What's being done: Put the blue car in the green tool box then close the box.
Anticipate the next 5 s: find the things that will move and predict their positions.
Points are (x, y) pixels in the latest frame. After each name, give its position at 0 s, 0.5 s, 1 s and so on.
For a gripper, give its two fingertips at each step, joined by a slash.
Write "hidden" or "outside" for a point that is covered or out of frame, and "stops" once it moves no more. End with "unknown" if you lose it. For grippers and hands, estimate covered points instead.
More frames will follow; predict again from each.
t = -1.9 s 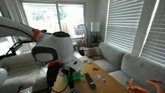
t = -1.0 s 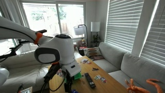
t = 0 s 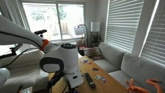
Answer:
blue toy car: (75, 92) hidden hidden hidden (72, 67) (71, 67) (72, 68) (73, 70) (75, 70) stops
gripper: outside/(77, 88) outside/(78, 92) outside/(78, 92) (74, 77)/(75, 74) (72, 67)/(71, 65) (72, 67)/(71, 65) (73, 68)/(71, 66) (74, 70)/(71, 66) (74, 67)/(71, 60) (75, 68)/(71, 61) (75, 72)/(71, 64)

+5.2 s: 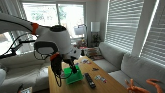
gripper: (75, 73)/(71, 64) (72, 80)/(68, 69) (72, 83)/(69, 72) (74, 82)/(71, 71) (77, 83)/(73, 72) (77, 80)/(74, 70) (78, 78)/(76, 68) (76, 81)/(73, 70) stops

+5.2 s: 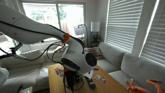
green tool box: (73, 74) (73, 74) (73, 73) (73, 72) (73, 70) (73, 69) (72, 68) (72, 67) (71, 67) (70, 66) (70, 65)
gripper: (75, 80)/(73, 70) (76, 79)/(73, 69) (77, 76)/(74, 67) (77, 74)/(73, 65) (77, 72)/(73, 63) (77, 70)/(73, 61) (77, 67)/(72, 59) (75, 66)/(70, 58) (76, 63)/(70, 56) (75, 61)/(70, 54) (74, 59)/(69, 53)

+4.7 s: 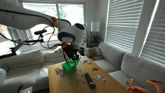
gripper: (74, 60)/(70, 54) (74, 59)/(69, 53) (72, 57)/(67, 52) (71, 57)/(66, 52) (70, 56)/(65, 52) (70, 56)/(64, 52) (69, 58)/(63, 54) (69, 59)/(63, 55) (69, 60)/(63, 56) (69, 60)/(63, 57) (70, 56)/(64, 53)

